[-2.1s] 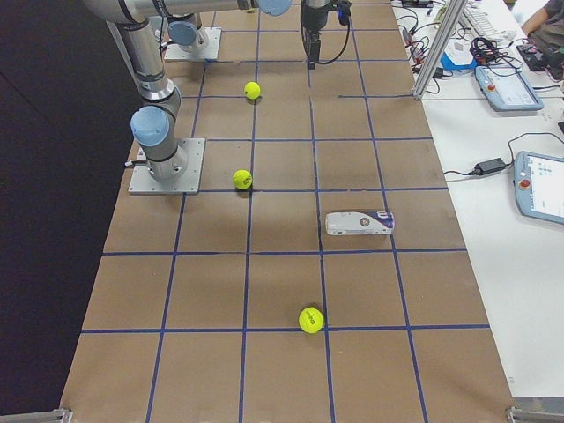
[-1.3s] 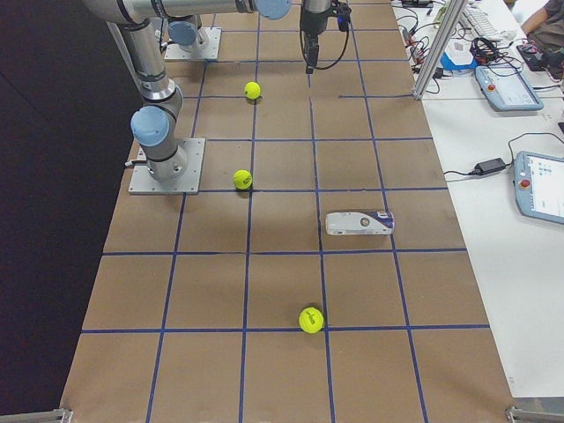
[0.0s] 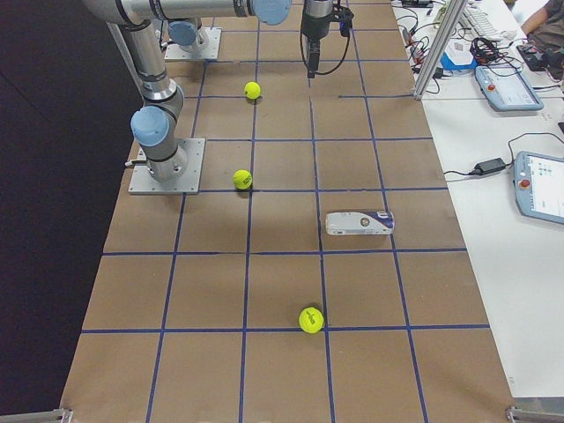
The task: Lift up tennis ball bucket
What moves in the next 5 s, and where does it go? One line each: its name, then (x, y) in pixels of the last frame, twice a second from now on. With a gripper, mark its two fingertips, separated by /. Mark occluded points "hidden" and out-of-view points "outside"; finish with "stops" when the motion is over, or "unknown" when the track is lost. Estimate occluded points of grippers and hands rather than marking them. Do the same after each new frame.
white tennis ball can: (360, 223) (360, 223) (360, 223) (360, 223) (361, 216) (363, 202) (366, 188) (360, 163) (344, 127) (329, 91) (320, 75)
robot's right gripper: (310, 58)/(311, 77) (332, 85)/(329, 105) (369, 149)/(367, 170) (379, 194)/(377, 217) (364, 214)/(363, 237) (355, 215)/(354, 237) (356, 200)/(360, 217) (359, 145)/(371, 158) (341, 92)/(356, 98) (319, 76)/(335, 76) (310, 77)/(324, 77)

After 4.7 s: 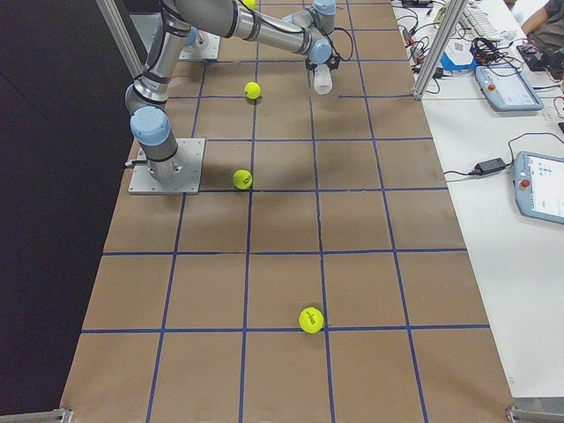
white tennis ball can: (322, 75) (318, 75) (314, 76) (311, 76) (311, 76) (311, 76) (311, 76) (311, 76) (312, 76) (313, 74) (324, 61)
robot's left gripper: outside outside outside outside outside (311, 19)/(316, 18) (313, 43)/(314, 39) (309, 58)/(311, 51) (308, 61)/(310, 55) (312, 59)/(313, 57) (322, 46)/(323, 45)
robot's right gripper: (314, 76)/(327, 75) (303, 76)/(320, 76) (304, 68)/(324, 67) (330, 59)/(351, 64) (316, 47)/(335, 60) (306, 42)/(314, 62) (306, 50)/(308, 68) (309, 51)/(311, 69) stops

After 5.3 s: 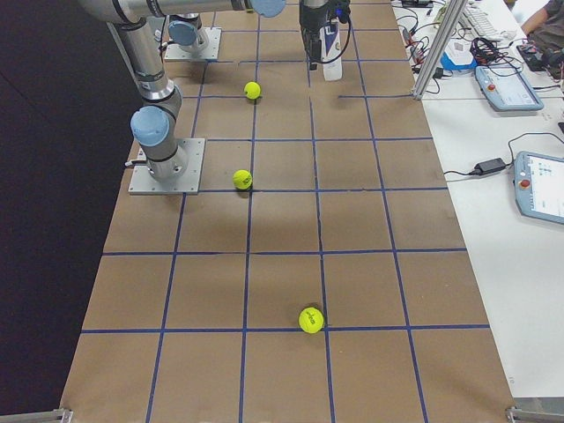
white tennis ball can: (331, 53) (338, 46) (345, 39) (345, 46) (344, 54) (343, 58) stops
robot's left gripper: (331, 33)/(332, 33) (344, 28)/(344, 29) (343, 32)/(343, 32) (344, 42)/(344, 42) (342, 47)/(341, 49) (341, 43)/(339, 49) (342, 20)/(339, 31) outside outside stops

